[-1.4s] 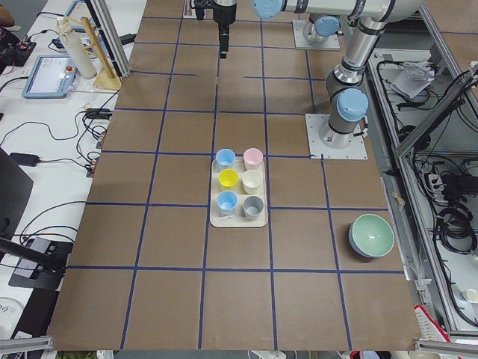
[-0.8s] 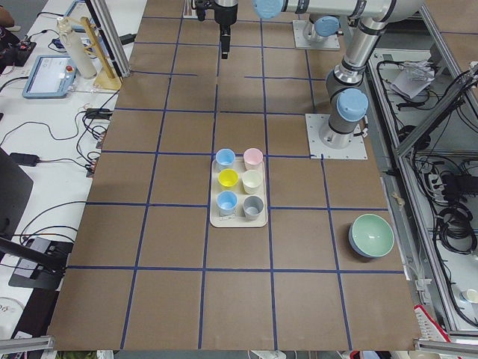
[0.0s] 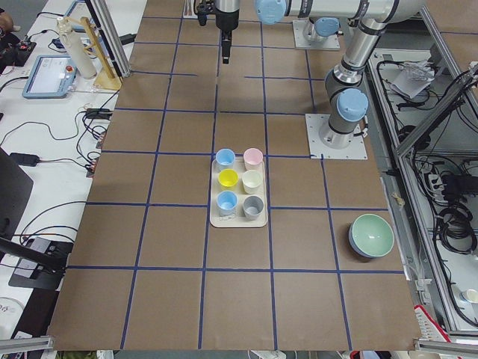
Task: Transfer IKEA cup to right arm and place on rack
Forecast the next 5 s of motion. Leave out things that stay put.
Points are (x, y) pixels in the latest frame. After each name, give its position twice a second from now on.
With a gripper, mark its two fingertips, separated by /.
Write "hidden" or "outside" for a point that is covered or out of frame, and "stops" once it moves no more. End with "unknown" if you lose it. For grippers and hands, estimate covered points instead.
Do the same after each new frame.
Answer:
light blue cup: (227, 203) (227, 203) (227, 203) (227, 203) (227, 203) (227, 203) (227, 203) (227, 202) (227, 202) (227, 201) (226, 182)
robot's left gripper: (226, 64)/(226, 49) (220, 87)/(223, 71) (218, 130)/(228, 112) (220, 170)/(233, 154) (217, 183)/(232, 169) (212, 188)/(229, 174) (214, 202)/(229, 186) (211, 214)/(226, 197) (215, 219)/(227, 204) (221, 213)/(222, 212) (219, 202)/(220, 202)

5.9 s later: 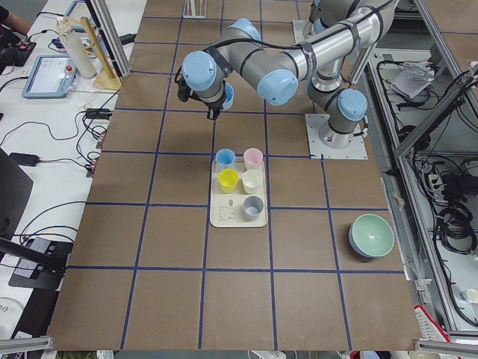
light blue cup: (223, 96) (216, 45) (213, 8) (217, 2) hidden hidden hidden hidden hidden hidden hidden
robot's left gripper: (221, 108)/(221, 107) (217, 54)/(217, 53) (215, 19)/(215, 18) (220, 7)/(220, 6) outside outside outside outside outside (226, 1)/outside (226, 7)/outside

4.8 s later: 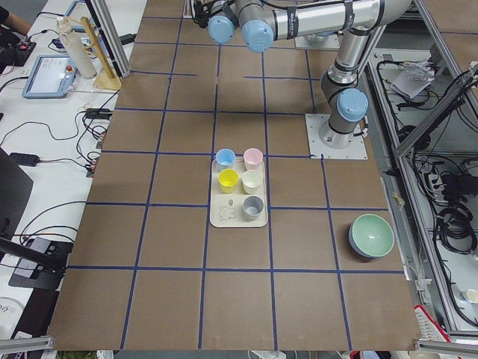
robot's left gripper: (227, 6)/outside (226, 14)/outside (227, 32)/(225, 7) (219, 41)/(218, 22) (214, 53)/(213, 37) (216, 58)/(215, 43) stops

